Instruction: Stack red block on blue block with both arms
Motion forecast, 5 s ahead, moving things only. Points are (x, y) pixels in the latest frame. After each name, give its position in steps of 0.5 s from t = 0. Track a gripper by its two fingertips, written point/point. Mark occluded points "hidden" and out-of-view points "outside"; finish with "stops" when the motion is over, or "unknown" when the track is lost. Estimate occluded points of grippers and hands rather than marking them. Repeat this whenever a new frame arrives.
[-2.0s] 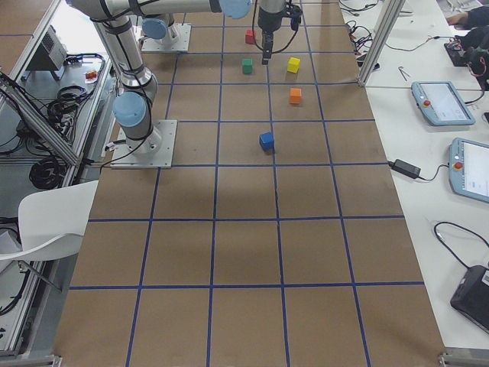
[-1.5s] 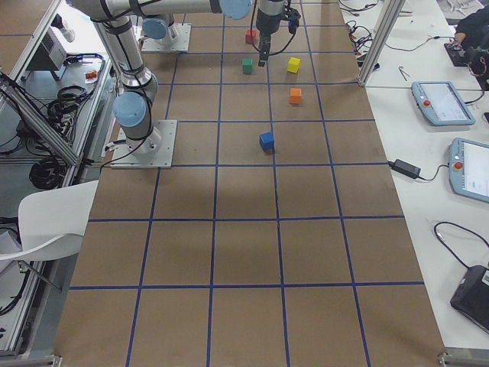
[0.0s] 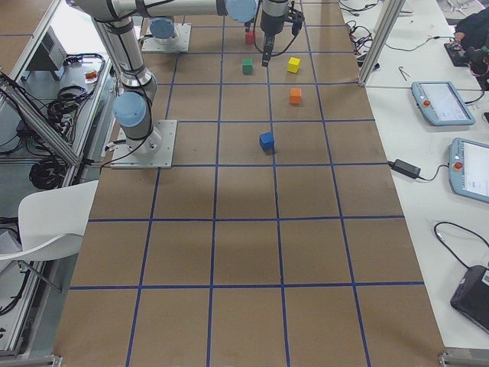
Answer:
red block: (251, 37) (251, 37) (255, 35) (261, 41) (269, 53) (269, 69) (268, 77) stops
robot's left gripper: (252, 22)/(247, 31) (253, 29)/(248, 38) (254, 33)/(252, 38) (265, 32)/(264, 38) (277, 47)/(276, 53) (269, 67)/(269, 74) (270, 74)/(269, 83) (275, 48)/(275, 58) (273, 9)/(272, 19) outside outside
robot's right gripper: (267, 50)/(265, 66) (263, 52)/(261, 67) (263, 51)/(261, 66) (263, 53)/(260, 68) (263, 53)/(261, 68) (267, 53)/(264, 68) (268, 52)/(265, 67) (267, 52)/(264, 67) (267, 51)/(265, 67) (269, 51)/(270, 66) (276, 56)/(278, 70)

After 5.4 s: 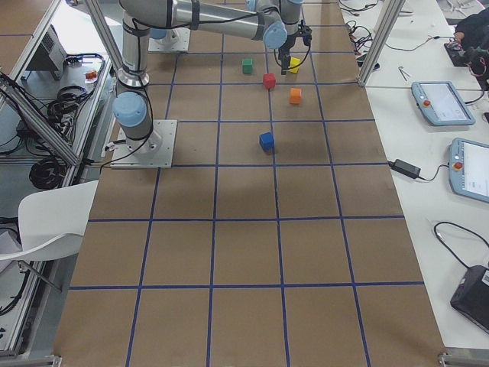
red block: (269, 80) (269, 80) (269, 80) (269, 80) (270, 79) (271, 78) (274, 78) (282, 82) (285, 98) (286, 119) (282, 125)
robot's right gripper: (280, 60)/(283, 74) (280, 63)/(284, 76) (275, 66)/(279, 79) (269, 71)/(272, 84) (267, 74)/(270, 86) (268, 76)/(270, 84) (272, 70)/(274, 77) (281, 73)/(283, 80) (291, 94)/(293, 103) (287, 114)/(290, 124) (279, 125)/(281, 135)

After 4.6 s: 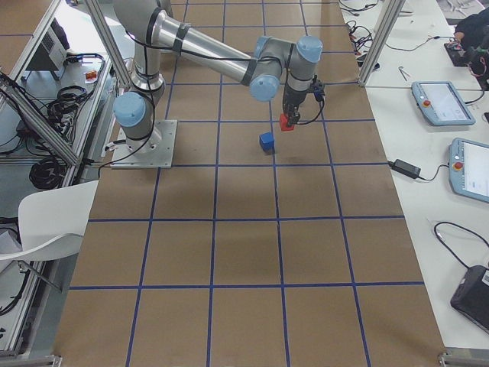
red block: (287, 122) (281, 125) (276, 128) (274, 130) (272, 131) stops
robot's right gripper: (286, 117)/(288, 127) (278, 126)/(280, 135) (275, 124)/(278, 134) (271, 124)/(274, 134) (271, 126)/(274, 135) (269, 125)/(272, 135) (268, 126)/(271, 136) (267, 121)/(272, 137) (275, 108)/(279, 125) (283, 73)/(286, 89) (280, 54)/(283, 70)

